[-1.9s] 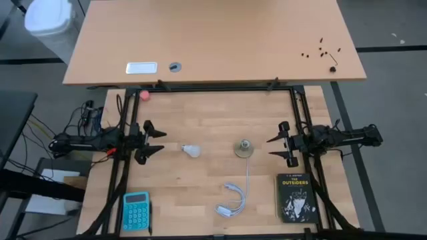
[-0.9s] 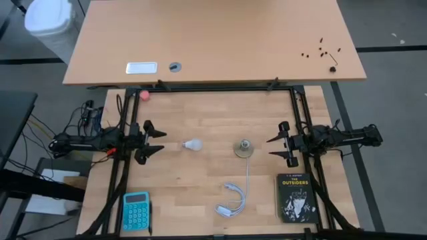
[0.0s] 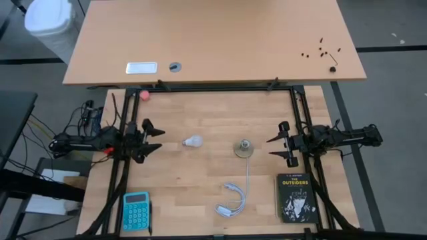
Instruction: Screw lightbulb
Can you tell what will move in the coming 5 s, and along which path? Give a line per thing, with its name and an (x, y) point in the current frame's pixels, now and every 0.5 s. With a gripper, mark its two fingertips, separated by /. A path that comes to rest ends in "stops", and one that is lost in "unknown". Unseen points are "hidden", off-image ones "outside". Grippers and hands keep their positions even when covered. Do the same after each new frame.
white light bulb: (193, 141) (193, 144) (192, 148) (191, 150) (193, 146) (193, 143) (192, 146) (192, 148) (193, 150) (197, 151) (200, 152)
robot's left gripper: (165, 133)/(162, 145) (163, 126)/(161, 138) (162, 124)/(162, 136) (167, 127)/(167, 139) (173, 128)/(175, 140) (179, 128)/(182, 141) (186, 133)/(189, 146) (185, 142)/(185, 155) (192, 145)/(191, 157) (196, 147)/(195, 156) (197, 149)/(197, 156)
robot's right gripper: (269, 153)/(266, 142) (266, 142)/(266, 132) (266, 135)/(268, 124) (275, 137)/(272, 128) (272, 138)/(269, 129) (251, 134)/(252, 124) (238, 137)/(239, 127) (234, 143)/(234, 132) stops

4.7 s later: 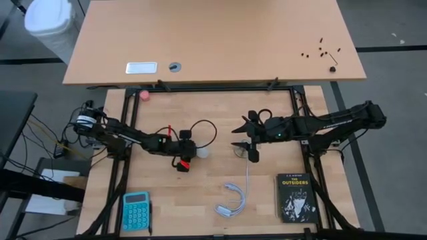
white light bulb: (199, 151) (201, 152) (204, 149) (205, 148) (206, 147) (206, 147) (206, 147) (207, 148) (209, 149) (210, 149) (215, 145)
robot's left gripper: (197, 148)/(196, 155) (197, 149)/(197, 156) (201, 146)/(201, 153) (204, 144)/(205, 150) (205, 143)/(206, 150) (203, 138)/(204, 145) (199, 140)/(200, 147) (200, 141)/(203, 154) (206, 143)/(209, 155) (211, 146)/(212, 153) (215, 143)/(216, 150)

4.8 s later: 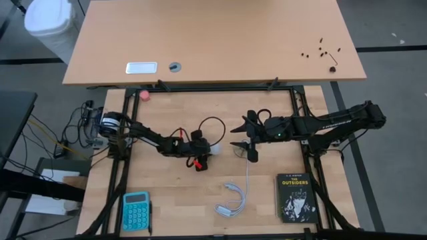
white light bulb: (211, 149) (221, 137) (229, 136) (236, 135) (242, 135) (244, 135) stops
robot's left gripper: (211, 146)/(213, 153) (223, 135)/(225, 142) (239, 133)/(241, 141) (243, 132)/(245, 139) (244, 131)/(246, 139) (247, 131)/(249, 139) (247, 134)/(249, 142) (247, 134)/(249, 141) (247, 133)/(249, 141) (246, 133)/(249, 143) (243, 137)/(246, 149)
robot's right gripper: (231, 143)/(231, 132) (247, 135)/(249, 125) (250, 143)/(254, 132) (248, 140)/(254, 131) (240, 142)/(249, 133) (239, 140)/(249, 131) (240, 141)/(247, 135) (240, 141)/(247, 135) (241, 142)/(247, 135) stops

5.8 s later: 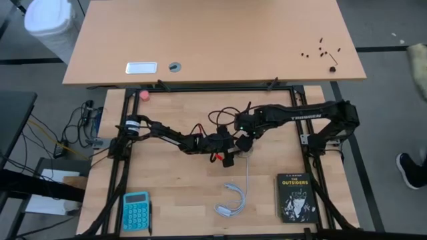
robot's left gripper: (239, 139)/(242, 150) (236, 142)/(238, 153) (234, 146)/(236, 156) (235, 147)/(235, 158) (234, 146)/(236, 157) (234, 145)/(236, 156) (234, 143)/(235, 154) (237, 143)/(238, 155) (237, 144)/(238, 155) (238, 147)/(237, 159) (241, 146)/(240, 158)
robot's right gripper: (245, 142)/(251, 134) (245, 143)/(252, 135) (245, 145)/(250, 136) (241, 149)/(243, 139) (238, 151)/(240, 138) (237, 151)/(239, 137) (236, 150)/(239, 136) (237, 141)/(243, 126) (243, 145)/(249, 130) (239, 143)/(244, 128) (239, 141)/(244, 126)

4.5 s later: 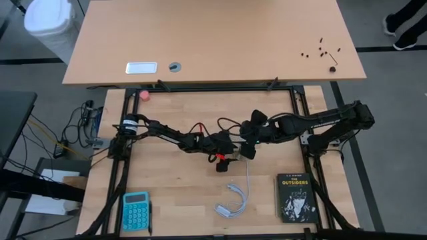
robot's left gripper: (238, 147)/(237, 159) (241, 146)/(240, 158) (239, 147)/(238, 158) (237, 147)/(237, 159) (235, 154)/(233, 167) (232, 157)/(231, 169) (233, 144)/(233, 157) (234, 144)/(236, 155) (238, 144)/(240, 155) (245, 145)/(247, 156) (245, 142)/(248, 152)
robot's right gripper: (239, 143)/(244, 128) (239, 141)/(244, 126) (244, 137)/(249, 123) (242, 137)/(248, 123) (240, 134)/(247, 120) (247, 120)/(256, 106) (260, 131)/(268, 118) (260, 142)/(268, 131) (257, 148)/(265, 138) (254, 154)/(260, 144) (251, 155)/(257, 145)

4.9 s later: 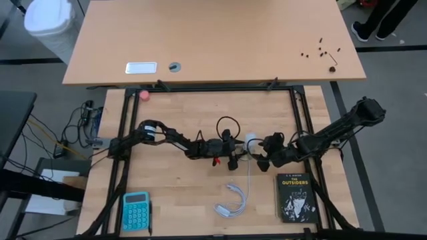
robot's left gripper: (245, 142)/(248, 153) (246, 143)/(248, 152) (246, 145)/(248, 153) (245, 143)/(247, 151) (246, 144)/(247, 153) (247, 148)/(247, 156) (247, 149)/(247, 158) stops
robot's right gripper: (252, 155)/(258, 145) (245, 156)/(250, 146) (242, 158)/(247, 147) (246, 157)/(251, 147) (251, 152)/(255, 140) (250, 152)/(255, 140) (251, 152)/(254, 139) (255, 154)/(253, 139) (257, 149)/(254, 135) (262, 153)/(257, 139) (256, 156)/(251, 141)

